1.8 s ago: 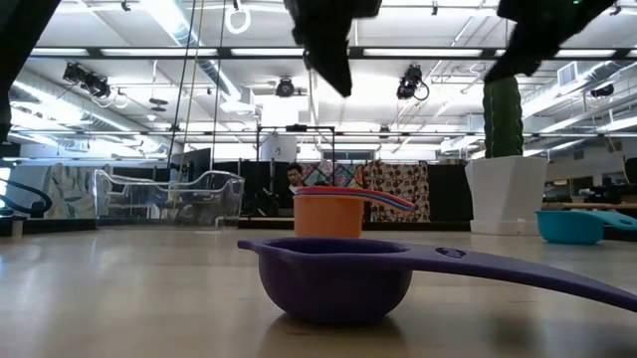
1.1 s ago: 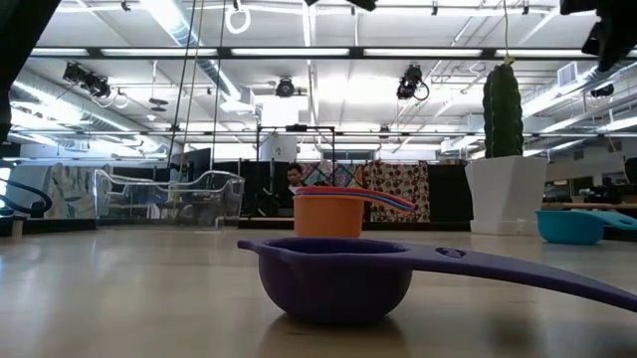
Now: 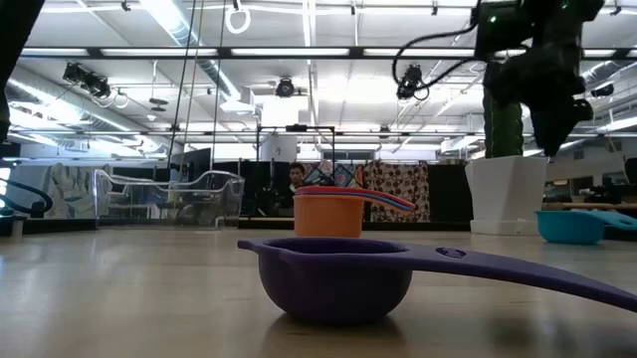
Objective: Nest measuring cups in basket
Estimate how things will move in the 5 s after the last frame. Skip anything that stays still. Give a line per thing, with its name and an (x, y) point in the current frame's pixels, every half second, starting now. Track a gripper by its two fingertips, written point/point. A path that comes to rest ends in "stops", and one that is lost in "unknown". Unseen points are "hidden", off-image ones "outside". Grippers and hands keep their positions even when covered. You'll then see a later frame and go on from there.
teal measuring cup: (579, 226) (579, 226) (579, 226) (550, 201) (521, 176) (457, 113) (399, 111) (351, 116) (340, 144) (342, 152) (344, 166)
robot's right gripper: (541, 150)/(549, 157) (544, 186)/(555, 188) (549, 218)/(560, 216) (554, 243)/(557, 241) (529, 219)/(529, 219) (434, 117)/(434, 118) (368, 99)/(368, 100) (334, 125)/(334, 126) (322, 150)/(323, 151) (324, 163)/(324, 164) (328, 179)/(329, 180)

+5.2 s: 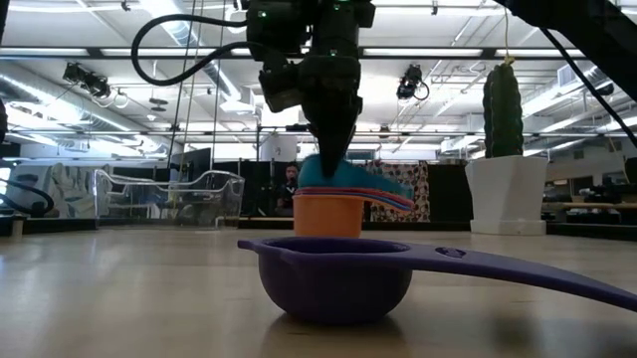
teal measuring cup: (341, 180) (339, 182) (320, 184) (301, 185) stops
nested orange, blue and red measuring cups: (338, 210) (338, 211) (319, 211) (301, 211) stops
robot's left gripper: outside outside outside outside outside outside outside (248, 74)/(247, 70) (260, 112)/(254, 110) (266, 108)/(261, 106) (280, 146)/(271, 147)
robot's right gripper: (329, 178)/(330, 181) (334, 171)/(334, 174) (322, 168)/(322, 168) (321, 167)/(321, 168) (311, 165)/(311, 169) (347, 163)/(345, 169) (389, 74)/(384, 86) outside outside outside outside

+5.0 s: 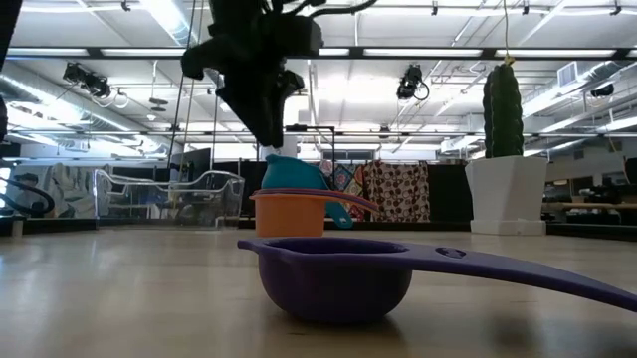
teal measuring cup: (300, 185) (304, 187) (306, 187) (307, 187) (306, 194) (306, 200) stops
robot's left gripper: (280, 146)/(271, 147) (291, 162)/(281, 164) (286, 179)/(282, 180) (287, 179)/(283, 180) (290, 179)/(277, 182) (286, 135)/(277, 138) (286, 138)/(286, 137) (298, 156)/(298, 156) (304, 182)/(304, 182) (320, 207)/(320, 207) (327, 212)/(327, 212)
robot's right gripper: outside outside outside outside outside outside (445, 25)/(445, 26) (392, 73)/(392, 74) (369, 113)/(369, 113) (370, 169)/(370, 169) (365, 205)/(365, 205)

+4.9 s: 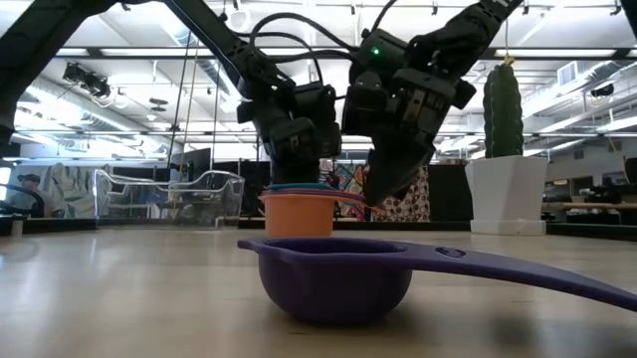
robot's left gripper: (325, 212)/(325, 212) (329, 212)/(329, 212) (305, 190)/(305, 190) (250, 71)/(251, 70) (105, 39)/(106, 38) outside outside outside outside outside outside
robot's right gripper: (367, 203)/(367, 203) (365, 215)/(365, 215) (383, 139)/(383, 139) (443, 47)/(443, 47) (465, 48)/(465, 48) (466, 48)/(465, 48) (466, 48)/(466, 48) (466, 47)/(466, 47) (433, 25)/(433, 26) (431, 13)/(431, 14) (432, 12)/(432, 13)

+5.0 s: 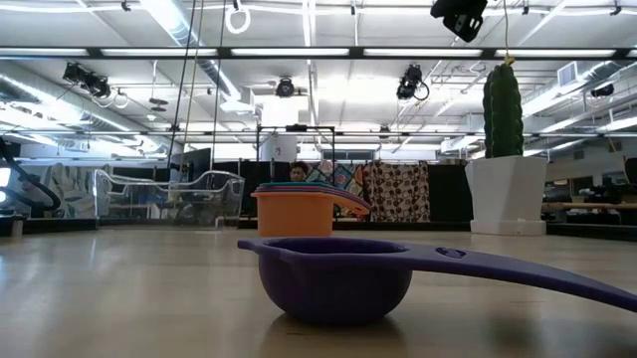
yellow measuring cup: hidden hidden hidden hidden (76, 42) (231, 42) (290, 106) (305, 152) (303, 175) (305, 188) (308, 194)
robot's left gripper: outside outside outside outside (4, 95)/(2, 92) (229, 62)/(229, 60) (294, 139)/(294, 138) (290, 170)/(291, 169) (286, 195)/(287, 194) (283, 194)/(289, 190) (302, 116)/(305, 111)
robot's right gripper: (432, 12)/(432, 13) (432, 12)/(432, 13) (432, 12)/(432, 13) (432, 12)/(431, 12) outside outside (443, 1)/(443, 2) (443, 2)/(443, 2) (443, 1)/(443, 2) (443, 1)/(443, 2) outside

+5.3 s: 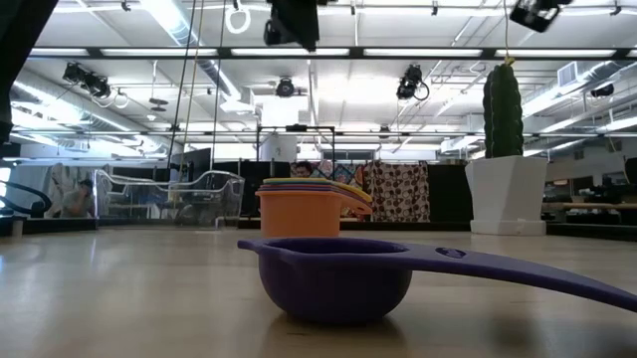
green measuring cup: hidden hidden hidden hidden hidden hidden hidden hidden (555, 92) (419, 77) (390, 5)
robot's left gripper: (312, 52)/(315, 44) outside outside outside outside outside outside outside outside outside outside
robot's right gripper: (546, 3)/(545, 4) outside outside outside outside outside outside outside (518, 106)/(511, 107) (425, 74)/(427, 74) (404, 16)/(407, 17)

